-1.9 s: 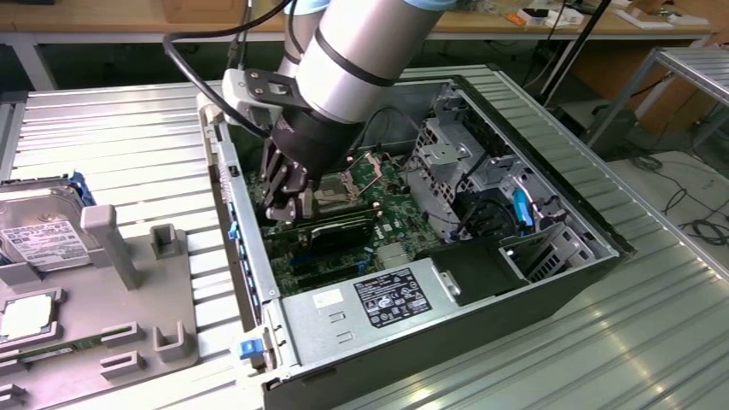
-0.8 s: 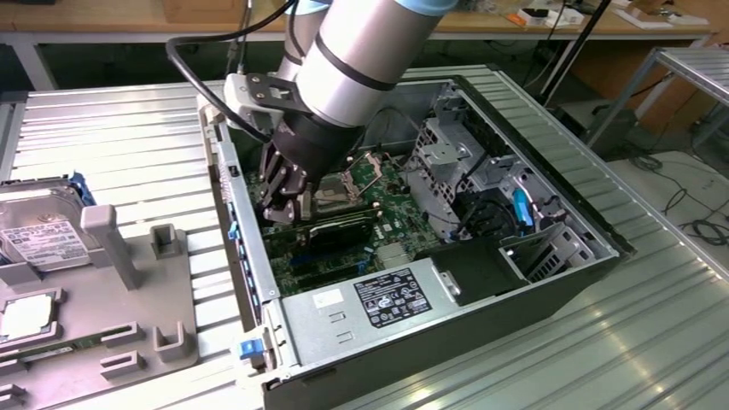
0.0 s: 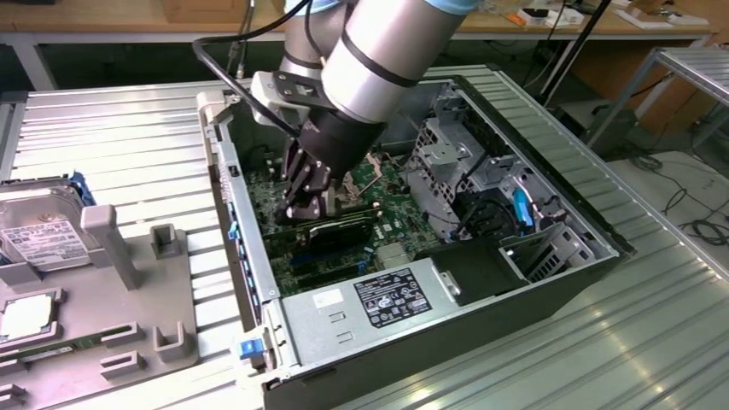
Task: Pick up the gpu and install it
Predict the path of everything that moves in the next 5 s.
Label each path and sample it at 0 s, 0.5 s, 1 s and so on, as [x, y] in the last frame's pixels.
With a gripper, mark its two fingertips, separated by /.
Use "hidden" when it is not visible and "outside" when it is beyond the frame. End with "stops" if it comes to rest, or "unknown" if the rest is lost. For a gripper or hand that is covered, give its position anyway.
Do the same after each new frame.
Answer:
gripper: [281, 221]/[281, 221] [281, 218]/[281, 218] [277, 215]/[277, 215] [278, 214]/[278, 215] [273, 215]/[273, 215] [271, 215]/[271, 215] [268, 212]/[268, 213] [267, 212]/[267, 212] [266, 211]/[266, 212] [259, 209]/[259, 209] [259, 209]/[259, 210]

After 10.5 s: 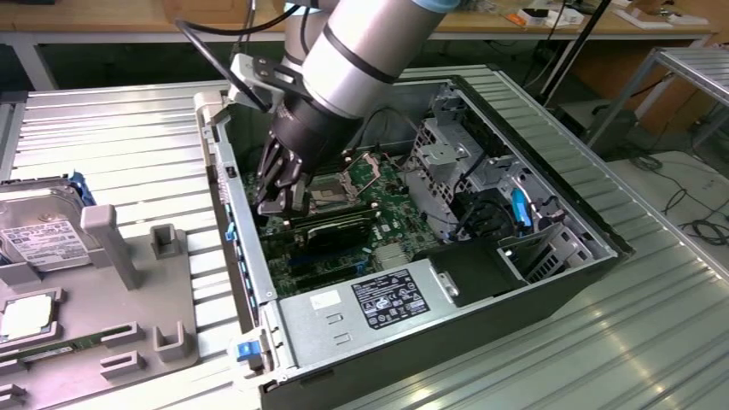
gripper: [253, 219]/[253, 220] [254, 221]/[254, 221] [255, 222]/[255, 223] [258, 224]/[258, 225] [266, 226]/[266, 226] [280, 224]/[280, 224] [291, 223]/[291, 223] [303, 223]/[303, 224] [317, 223]/[317, 223] [325, 223]/[325, 223] [324, 228]/[324, 229]

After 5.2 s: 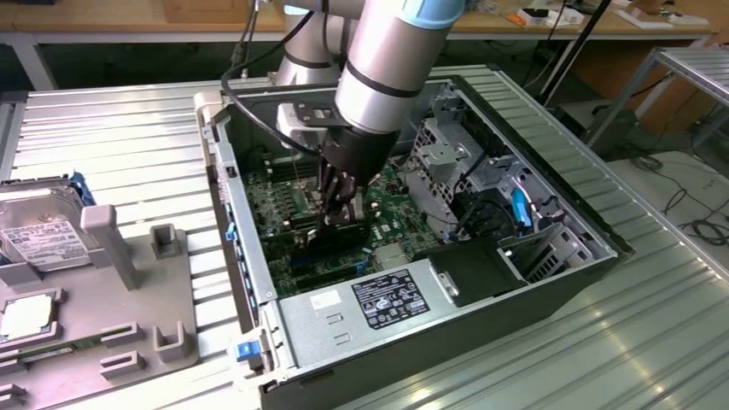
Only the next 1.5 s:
gripper: [324, 230]/[324, 230] [325, 222]/[325, 222] [326, 208]/[326, 208] [327, 206]/[327, 206]

